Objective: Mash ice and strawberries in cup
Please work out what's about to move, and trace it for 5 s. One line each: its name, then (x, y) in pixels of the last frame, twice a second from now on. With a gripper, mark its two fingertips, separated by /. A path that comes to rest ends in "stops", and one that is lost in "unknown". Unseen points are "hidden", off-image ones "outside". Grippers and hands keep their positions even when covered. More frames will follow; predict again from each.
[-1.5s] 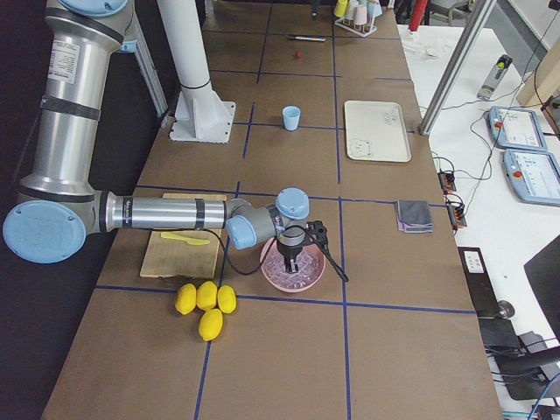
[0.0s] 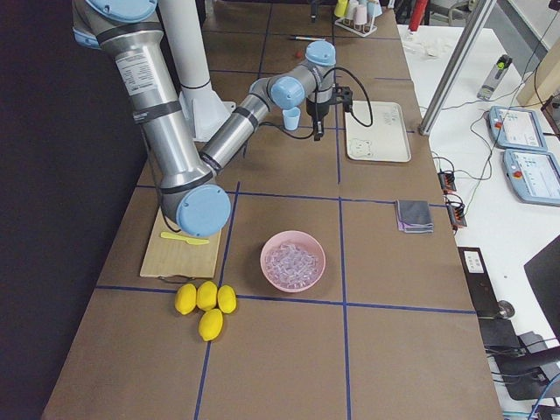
clear ice cube: (318, 139) (307, 126) (297, 114) (291, 107) (291, 109) hidden hidden hidden hidden hidden hidden
robot's left gripper: (314, 17)/(312, 23) (313, 19)/(311, 26) (313, 21)/(310, 27) (313, 21)/(311, 27) (314, 21)/(311, 27) (314, 21)/(312, 27) (314, 22)/(312, 28) (315, 24)/(313, 31) (311, 35)/(310, 43) (307, 45)/(306, 53) (302, 47)/(301, 55)
robot's right gripper: (316, 137)/(317, 142) (299, 110)/(299, 114) (292, 105)/(292, 108) (291, 104)/(291, 107) (291, 102)/(290, 109) (291, 99)/(290, 110) (292, 94)/(291, 107) (300, 86)/(298, 101) (307, 94)/(306, 110) (316, 118)/(318, 135) (319, 137)/(322, 155)

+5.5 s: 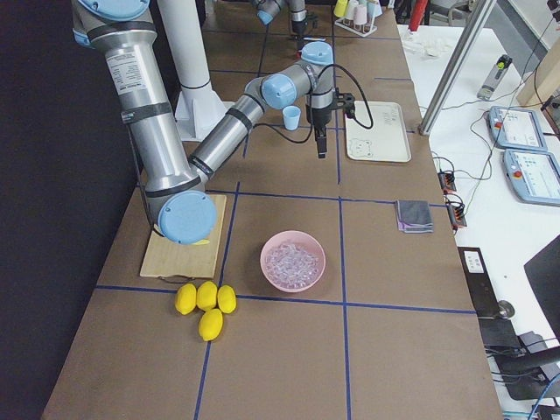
robot's right gripper: (318, 140)/(321, 158) (318, 141)/(321, 159) (318, 141)/(321, 159) (318, 140)/(321, 158) (318, 139)/(320, 157) (317, 138)/(319, 156) (317, 138)/(319, 157) (317, 138)/(319, 157) (317, 138)/(319, 157) (316, 140)/(319, 158) (317, 155)/(320, 174)

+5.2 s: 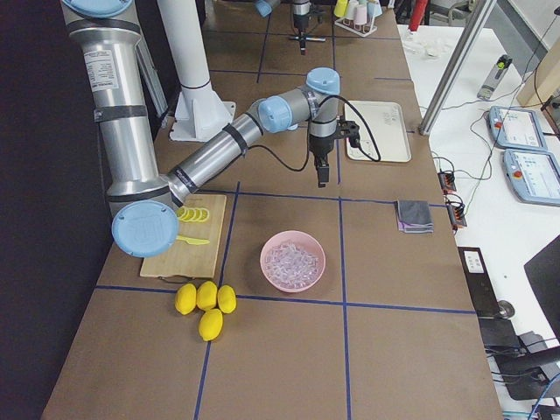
red strawberry: (303, 53) (300, 70) (298, 86) (296, 102) (294, 105) (292, 107) (291, 108) hidden hidden hidden hidden
robot's left gripper: (302, 52)/(302, 55) (294, 72)/(295, 74) (292, 89)/(293, 92) (294, 103)/(294, 106) (291, 106)/(292, 109) (288, 108)/(289, 111) (290, 106)/(290, 109) (290, 101)/(292, 109) (298, 89)/(301, 97) (307, 69)/(307, 77) (310, 50)/(309, 59)
robot's right gripper: (318, 166)/(321, 186) (320, 205)/(326, 229) (315, 238)/(321, 265) (313, 248)/(319, 276) (314, 248)/(319, 276) (315, 248)/(320, 276) (315, 248)/(321, 276) (315, 248)/(321, 276) (315, 255)/(321, 284) (320, 261)/(326, 292) (318, 260)/(321, 292)

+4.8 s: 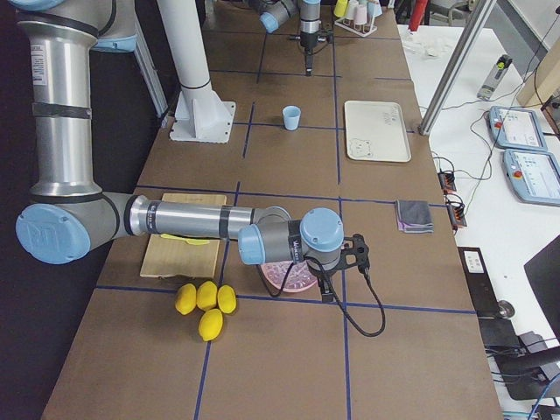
robot's left gripper: (309, 60)/(308, 68) (312, 39)/(310, 48) (312, 25)/(309, 34) (317, 26)/(314, 34) (314, 27)/(312, 35) (314, 29)/(313, 37) (316, 33)/(316, 40) stops

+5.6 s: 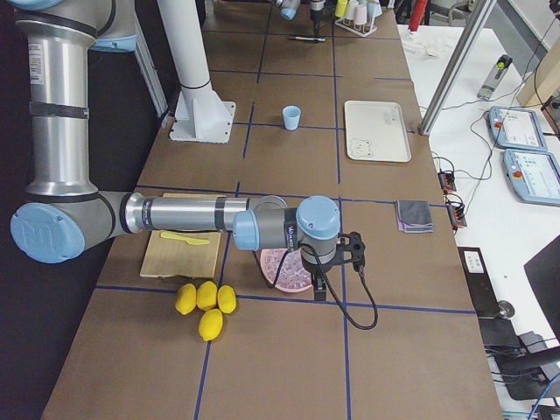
metal muddler with black tip: (307, 39) (307, 39) (307, 39) (313, 35) (325, 27) (337, 19) (344, 19) (339, 34) (327, 54) (315, 73) (309, 81)
robot's left gripper: (315, 36)/(314, 43) (315, 39)/(314, 43) (314, 40)/(314, 42) (320, 33)/(320, 35) (336, 16)/(335, 18) (355, 8)/(353, 10) (356, 15)/(354, 16) (350, 25)/(347, 26) (335, 51)/(331, 51) (321, 69)/(317, 69) (319, 65)/(314, 65)
robot's right gripper: (316, 262)/(319, 293) (316, 262)/(319, 293) (316, 262)/(319, 294) (316, 262)/(319, 294) (316, 261)/(319, 292) (316, 258)/(319, 289) (317, 254)/(320, 285) (317, 250)/(322, 281) stops

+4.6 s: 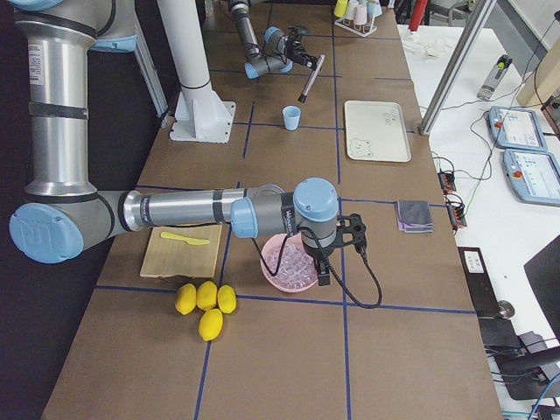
metal muddler with black tip: (312, 79) (308, 81) (304, 84) (301, 86) (301, 87) (300, 88) (300, 89) (301, 92) (301, 94) stops
robot's left gripper: (320, 68)/(316, 68) (317, 68)/(312, 68) (311, 73)/(307, 73) (307, 78)/(303, 78) (306, 80)/(301, 80) (307, 81)/(302, 81) (309, 81)/(304, 81) (309, 83)/(305, 84) stops

